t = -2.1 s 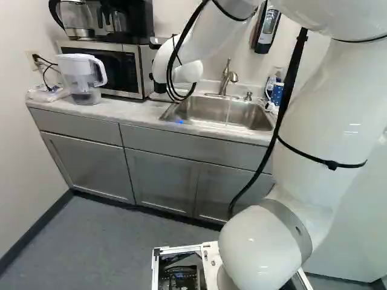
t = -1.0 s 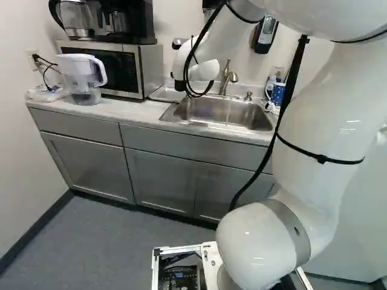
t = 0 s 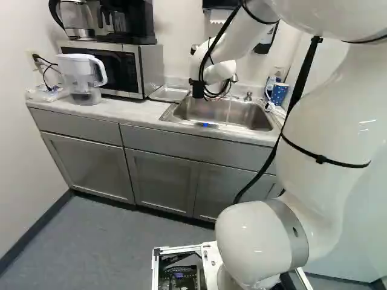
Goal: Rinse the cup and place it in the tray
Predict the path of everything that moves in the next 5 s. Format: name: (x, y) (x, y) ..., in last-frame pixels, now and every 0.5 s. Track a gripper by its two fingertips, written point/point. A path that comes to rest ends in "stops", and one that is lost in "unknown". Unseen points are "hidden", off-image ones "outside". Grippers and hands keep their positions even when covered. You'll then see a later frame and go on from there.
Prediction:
black cup: (198, 86) (208, 92) (216, 97) (222, 100) (228, 103) (232, 104) (232, 104) (231, 104) (230, 104) (229, 106) (229, 107)
robot gripper: (191, 82)/(206, 83) (200, 87)/(215, 89) (209, 92)/(224, 94) (215, 94)/(230, 96) (221, 97)/(235, 99) (225, 98)/(240, 100) (226, 98)/(240, 100) (225, 98)/(239, 100) (223, 98)/(238, 99) (223, 100)/(237, 102) (223, 101)/(237, 103)

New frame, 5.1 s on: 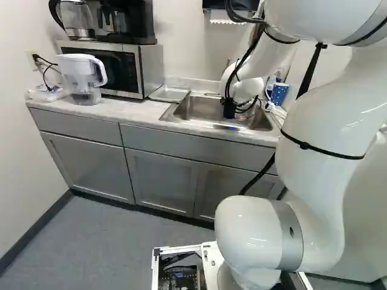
black cup: (229, 107) (229, 107) (229, 107) (229, 107) (229, 107) (229, 107) (229, 107) (229, 107) (229, 107) (227, 107) (220, 106)
robot gripper: (223, 101)/(237, 103) (223, 101)/(237, 103) (223, 101)/(237, 103) (223, 101)/(237, 103) (223, 101)/(237, 103) (223, 101)/(237, 103) (223, 101)/(237, 103) (223, 101)/(237, 103) (223, 101)/(237, 103) (221, 101)/(235, 103) (213, 101)/(228, 103)

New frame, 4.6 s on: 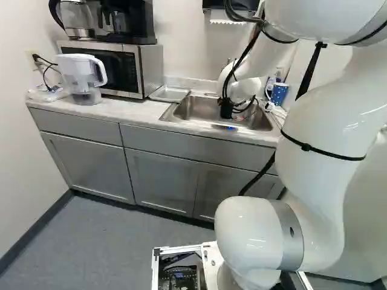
black cup: (227, 107) (219, 106) (211, 104) (207, 97) (205, 92) (204, 86) (203, 82) (202, 80) stops
robot gripper: (220, 101)/(235, 103) (212, 101)/(226, 103) (204, 98)/(219, 100) (200, 92)/(214, 94) (198, 86)/(213, 88) (197, 81)/(211, 83) (196, 77)/(210, 79) (196, 74)/(210, 77) (196, 73)/(209, 78) (197, 73)/(209, 80) (198, 72)/(208, 82)

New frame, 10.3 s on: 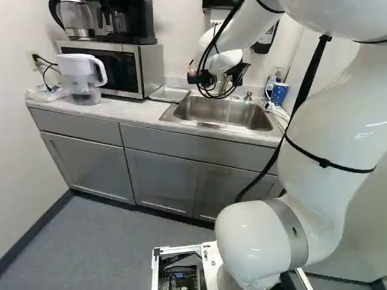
black cup: (200, 77) (200, 78) (200, 79) (200, 80) (201, 80) (202, 80) (203, 80) (200, 80) (194, 79) (184, 78) (177, 77)
robot gripper: (201, 69)/(204, 84) (200, 70)/(206, 83) (199, 71)/(207, 83) (198, 72)/(208, 82) (197, 73)/(210, 79) (196, 74)/(210, 78) (195, 75)/(210, 77) (193, 75)/(207, 77) (186, 74)/(201, 76) (177, 73)/(192, 75) (170, 73)/(185, 74)

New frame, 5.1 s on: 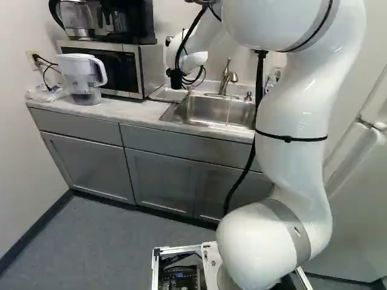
black cup: (176, 77) (175, 80) (175, 83) (175, 86) stops
robot gripper: (169, 73)/(183, 74) (168, 76)/(183, 77) (168, 79)/(183, 81) (169, 83)/(183, 84) (166, 83)/(185, 85) (163, 82)/(187, 84) (163, 76)/(187, 78) (163, 70)/(187, 71) (163, 63)/(188, 65) (168, 57)/(193, 59) (177, 53)/(202, 55)

